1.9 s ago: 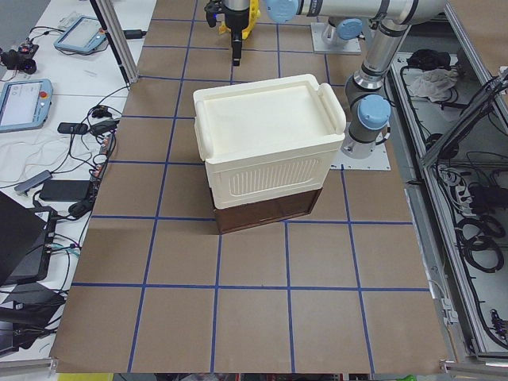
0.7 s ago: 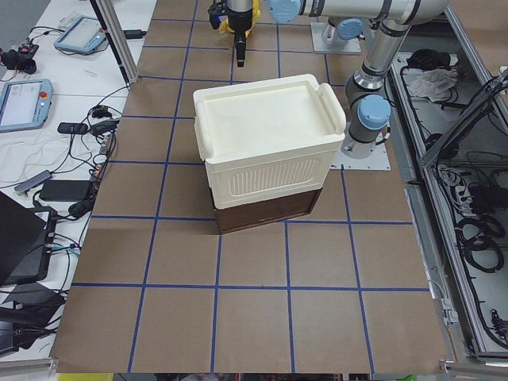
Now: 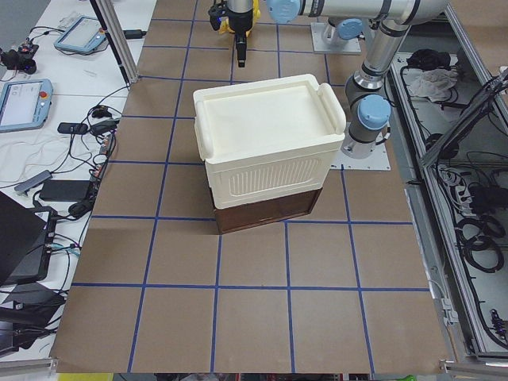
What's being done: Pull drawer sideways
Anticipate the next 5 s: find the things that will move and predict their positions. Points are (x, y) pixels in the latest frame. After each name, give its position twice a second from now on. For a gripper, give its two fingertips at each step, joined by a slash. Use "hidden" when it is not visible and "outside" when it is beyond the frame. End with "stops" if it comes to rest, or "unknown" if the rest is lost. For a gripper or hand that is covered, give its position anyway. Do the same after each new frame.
black robot gripper: (241, 67)/(241, 62) (241, 67)/(241, 62) (241, 68)/(241, 64) (241, 73)/(241, 68) (239, 82)/(239, 77) (237, 90)/(237, 85) (236, 100)/(236, 95) (234, 109)/(234, 103) (233, 117)/(233, 111) (234, 124)/(234, 118) (234, 130)/(234, 124)

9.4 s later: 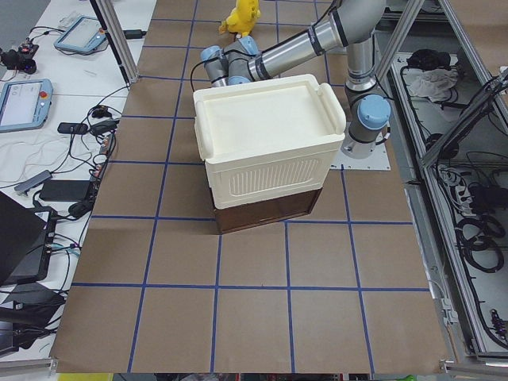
black robot gripper: (238, 133)/(238, 130) (238, 131)/(238, 129) (238, 129)/(238, 127) (237, 128)/(237, 125) (236, 126)/(236, 124) (235, 123)/(235, 121) (235, 121)/(235, 119) (234, 119)/(234, 116) (234, 116)/(234, 114) stops

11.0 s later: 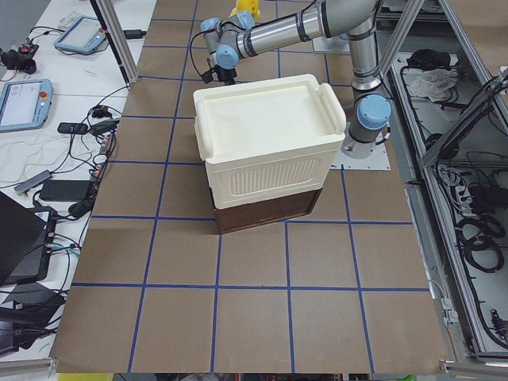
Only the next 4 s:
black robot gripper: (234, 106)/(234, 100) (232, 93)/(232, 88) (231, 81)/(231, 76) (230, 76)/(230, 71) (229, 73)/(229, 68) (228, 69)/(228, 64) (229, 68)/(229, 63) stops

